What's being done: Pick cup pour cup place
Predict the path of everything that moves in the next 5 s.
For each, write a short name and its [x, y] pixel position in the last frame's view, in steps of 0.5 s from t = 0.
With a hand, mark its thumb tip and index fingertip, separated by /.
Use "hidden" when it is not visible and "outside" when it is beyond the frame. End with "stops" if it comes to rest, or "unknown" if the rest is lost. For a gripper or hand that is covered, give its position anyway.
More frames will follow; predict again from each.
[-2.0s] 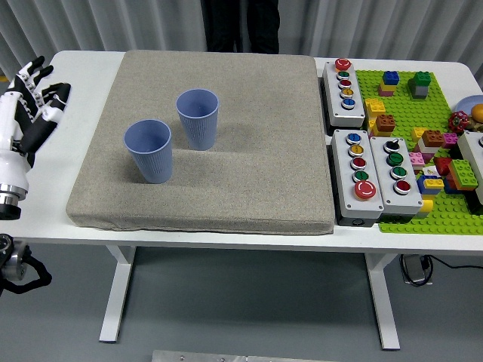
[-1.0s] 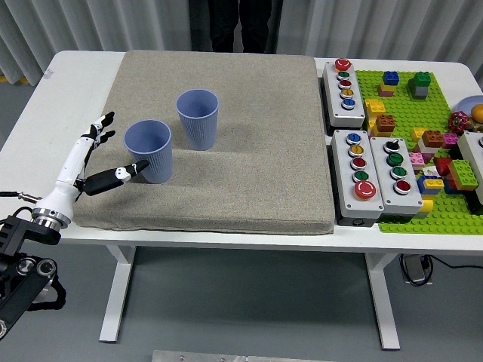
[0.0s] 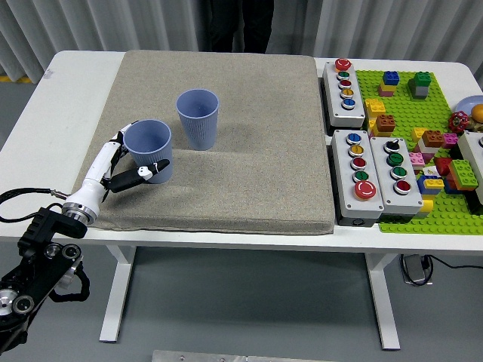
blue ribbed cup: [150, 150] [149, 150] [156, 149] [152, 149] [155, 149] [154, 151] [153, 154] [153, 146] [151, 113] [153, 87] [158, 77]
white robot hand: [168, 161]/[140, 121] [173, 160]/[146, 123] [180, 160]/[153, 123] [177, 153]/[147, 118] [180, 156]/[153, 124] [179, 156]/[154, 127] [178, 154]/[152, 127] [177, 145]/[152, 118] [177, 119]/[151, 85] [180, 104]/[158, 63] [185, 100]/[167, 56]

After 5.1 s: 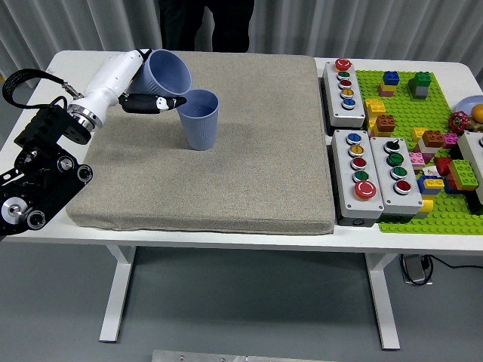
blue ribbed cup: [159, 76] [161, 76] [161, 77] [163, 76] [162, 74] [159, 70] [161, 71] [160, 72] [159, 70] [162, 68] [166, 68]
white robot hand: [186, 100]/[169, 55] [186, 101]/[173, 56] [184, 104]/[175, 58] [186, 104]/[179, 58] [185, 103]/[179, 57] [183, 99]/[177, 52] [183, 102]/[179, 54] [182, 103]/[179, 55] [181, 100]/[179, 53] [183, 99]/[181, 51] [186, 100]/[185, 51]

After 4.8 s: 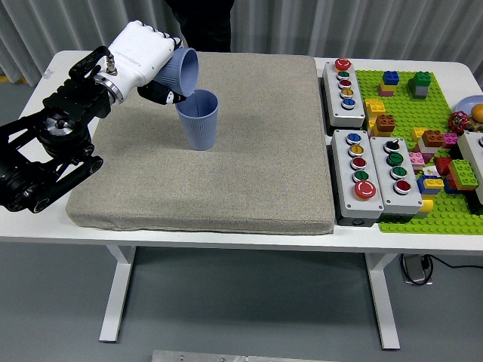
blue ribbed cup: [165, 67] [168, 69] [165, 67] [160, 45] [129, 59] [128, 108] [131, 133] [133, 144] stops
white robot hand: [186, 98]/[184, 50] [186, 102]/[186, 52] [186, 99]/[184, 50] [189, 72]/[171, 23] [157, 52]/[122, 36] [158, 107]/[122, 86] [158, 130]/[125, 110] [160, 140]/[127, 120] [160, 139]/[127, 120] [161, 140]/[124, 116] [160, 139]/[121, 115]
human hand: outside outside [337, 1]/[338, 6] [343, 2]/[345, 9] [346, 3]/[348, 11] [317, 8]/[316, 17] [292, 11]/[291, 20] [285, 17]/[283, 25] [289, 21]/[287, 29] [272, 19]/[270, 27] [247, 10]/[246, 19]

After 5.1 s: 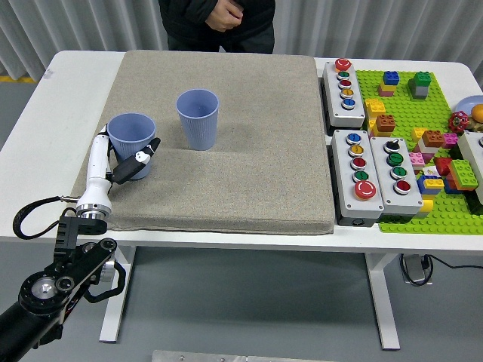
blue ribbed cup: [133, 145] [127, 150] [130, 151] [128, 153] [123, 156] [120, 157] stops
white robot hand: [159, 139]/[121, 115] [152, 144]/[115, 114] [156, 145]/[119, 113] [154, 148]/[116, 116] [150, 155]/[112, 122] [146, 161]/[107, 126] [142, 172]/[102, 137] [128, 180]/[89, 142] [111, 173]/[70, 134] [66, 119]/[28, 90] [24, 53]/[3, 44]
human hand: [242, 8]/[241, 17] [228, 8]/[226, 17] [235, 8]/[233, 16] [246, 9]/[244, 18] [258, 9]/[256, 17] [261, 9]/[259, 17] [262, 9]/[260, 17] [262, 9]/[261, 17] [266, 8]/[265, 16] [280, 7]/[279, 16] [290, 7]/[289, 16]

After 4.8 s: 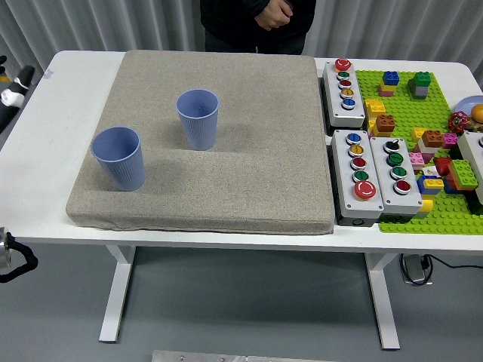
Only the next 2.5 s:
white robot hand: [31, 67]/[5, 57] [14, 32]/[1, 24] outside outside outside outside
human hand: [291, 7]/[291, 15] [288, 8]/[287, 16] [279, 10]/[277, 18] [273, 11]/[272, 20] [270, 13]/[268, 21] [266, 14]/[264, 23]

